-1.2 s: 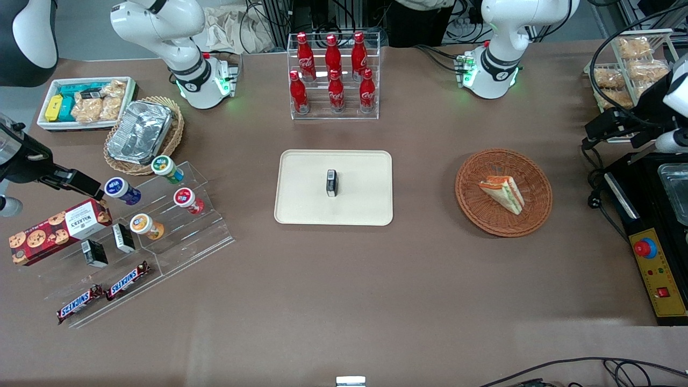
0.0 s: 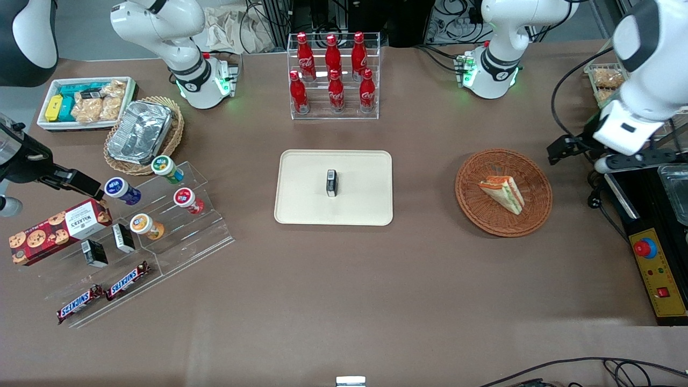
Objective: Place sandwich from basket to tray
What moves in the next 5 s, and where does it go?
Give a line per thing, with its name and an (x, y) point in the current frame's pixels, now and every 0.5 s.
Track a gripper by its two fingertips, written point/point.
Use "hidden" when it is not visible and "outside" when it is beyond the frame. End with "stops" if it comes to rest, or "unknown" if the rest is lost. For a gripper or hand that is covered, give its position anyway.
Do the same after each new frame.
wrapped triangular sandwich: (503, 193) (503, 193) (503, 193) (503, 193) (503, 193) (503, 193) (519, 185) (535, 177) (547, 168) (535, 154) (491, 160)
gripper: (551, 162)/(588, 157) (535, 164)/(566, 154) (517, 178)/(538, 159) (505, 187)/(522, 167) (503, 195)/(519, 175) (500, 199)/(515, 178) (503, 196)/(511, 185) (523, 184)/(527, 179) (555, 162)/(560, 158) (532, 150)/(538, 147) (485, 143)/(491, 141)

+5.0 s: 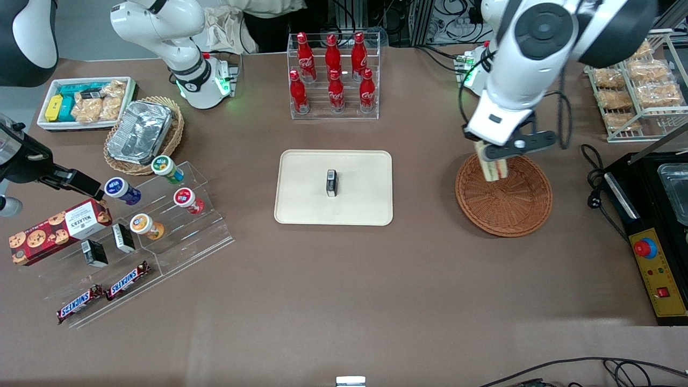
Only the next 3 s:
wrapped triangular sandwich: (491, 160) (442, 169) (392, 178) (373, 184) stops
gripper: (485, 143)/(491, 141) (425, 155)/(431, 154) (375, 164)/(380, 163) (365, 175)/(370, 175) (369, 180)/(379, 179) (390, 182)/(421, 176) (467, 175)/(506, 171)

